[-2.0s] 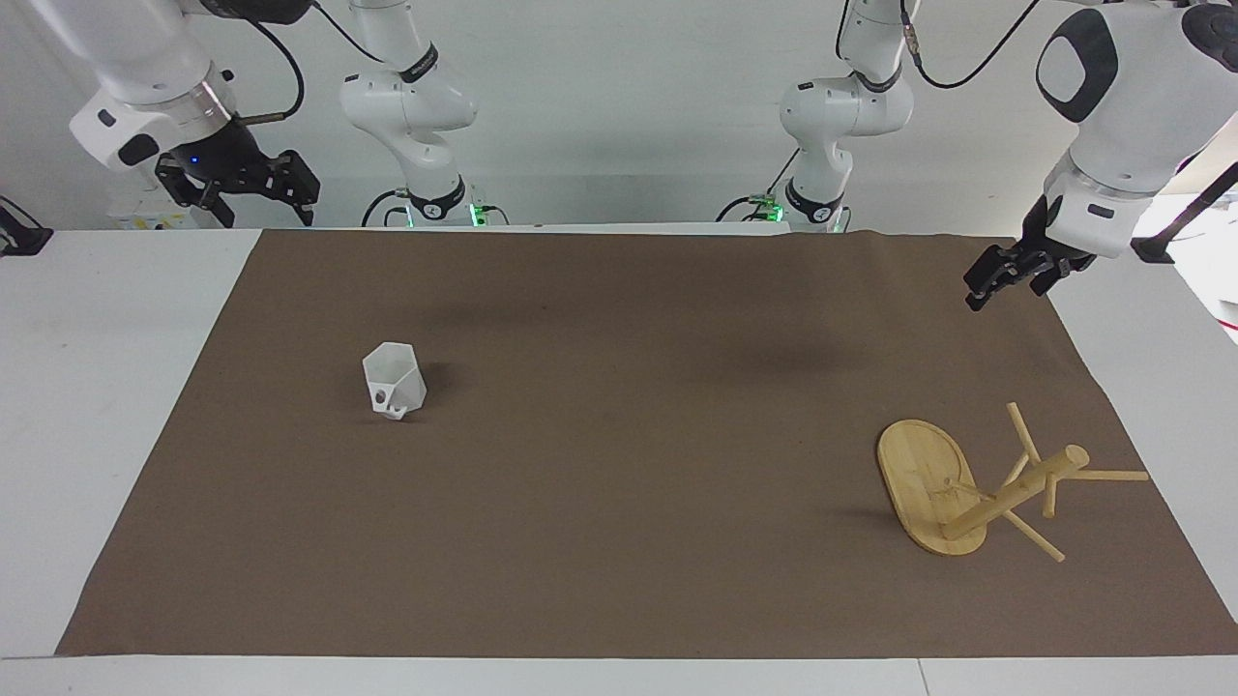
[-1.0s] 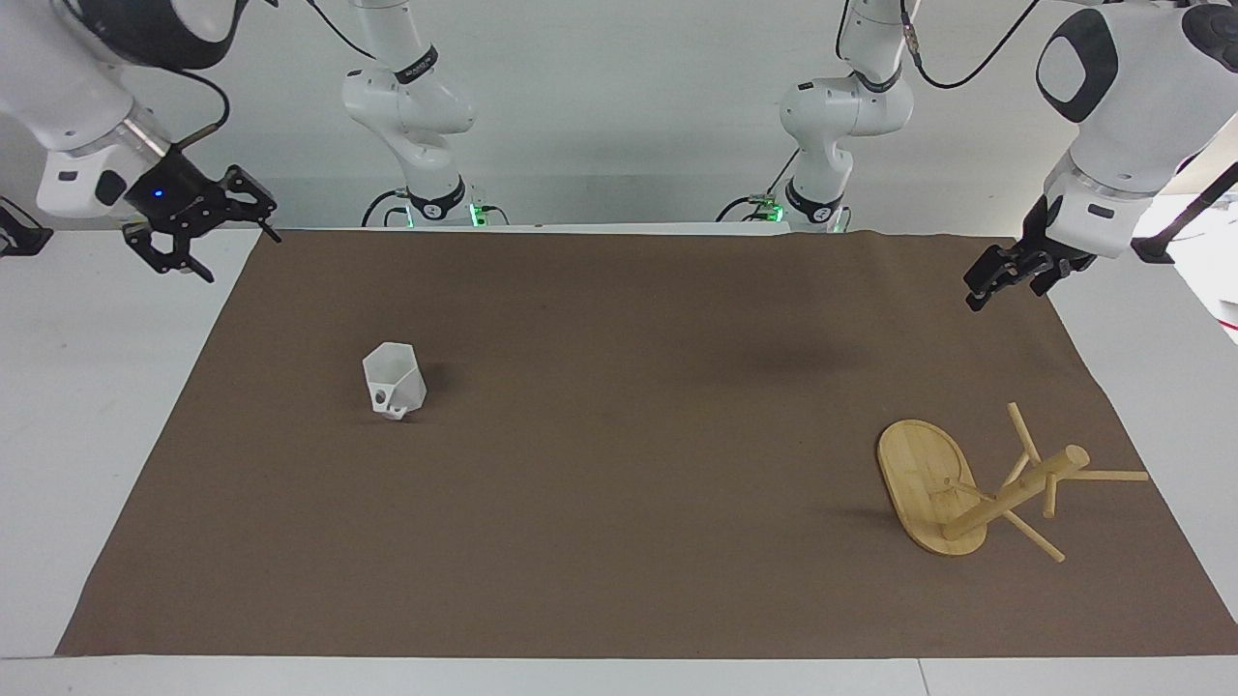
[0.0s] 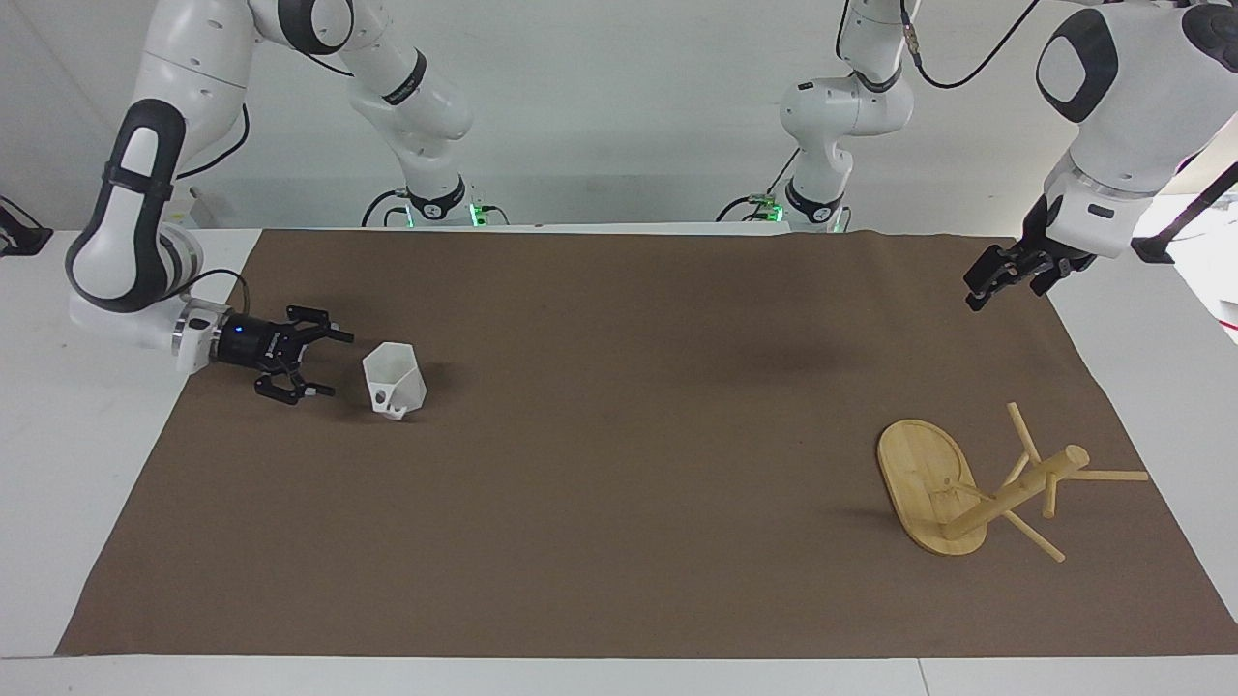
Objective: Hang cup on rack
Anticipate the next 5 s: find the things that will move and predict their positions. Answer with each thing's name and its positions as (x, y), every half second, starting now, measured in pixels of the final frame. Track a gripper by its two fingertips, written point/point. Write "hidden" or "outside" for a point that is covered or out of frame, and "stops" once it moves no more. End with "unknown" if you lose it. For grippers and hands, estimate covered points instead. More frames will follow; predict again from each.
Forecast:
white faceted cup: (395, 379) (395, 379) (397, 379) (397, 379) (413, 376) (555, 344) (695, 302) (735, 288) stops
robot's left gripper: (978, 304)/(1037, 289) (978, 304)/(1037, 289) (978, 304)/(1037, 289) (978, 304)/(1037, 289) (978, 304)/(1037, 289) (977, 304)/(1037, 289) (918, 305)/(981, 293) (780, 294)/(843, 290) (751, 281)/(812, 279) (751, 282)/(778, 282) (757, 290)/(761, 290)
robot's right gripper: (338, 392)/(355, 343) (368, 403)/(382, 357) (386, 406)/(399, 360) (401, 407)/(413, 362) (426, 400)/(434, 363) (573, 382)/(574, 340) (725, 317)/(732, 275) (742, 318)/(750, 278) stops

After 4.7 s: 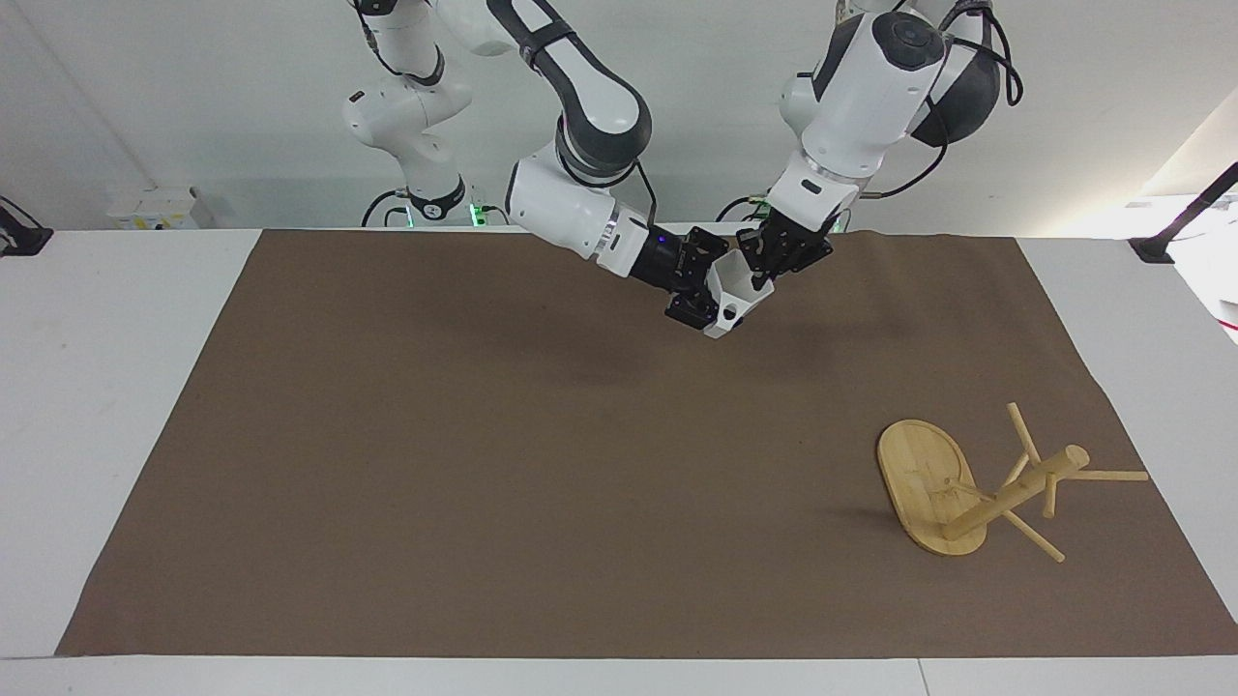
white faceted cup: (735, 292) (739, 297) (773, 317) (827, 377) (889, 472) (911, 507) (899, 499) (907, 486) (930, 477) (953, 488) (950, 504)
robot's left gripper: (759, 287)/(763, 287) (761, 294)/(764, 294) (796, 306)/(798, 306) (855, 361)/(857, 361) (912, 460)/(914, 460) (931, 483)/(932, 482) (917, 474)/(919, 474) (918, 459)/(920, 458) (947, 451)/(948, 450) (969, 452)/(974, 446) (934, 389)/(960, 366)
robot's right gripper: (742, 321)/(750, 280) (732, 329)/(743, 279) (635, 346)/(654, 296) (467, 382)/(487, 332) (334, 378)/(371, 323) (268, 292)/(337, 261) (251, 243)/(326, 236) (242, 243)/(316, 237) stops

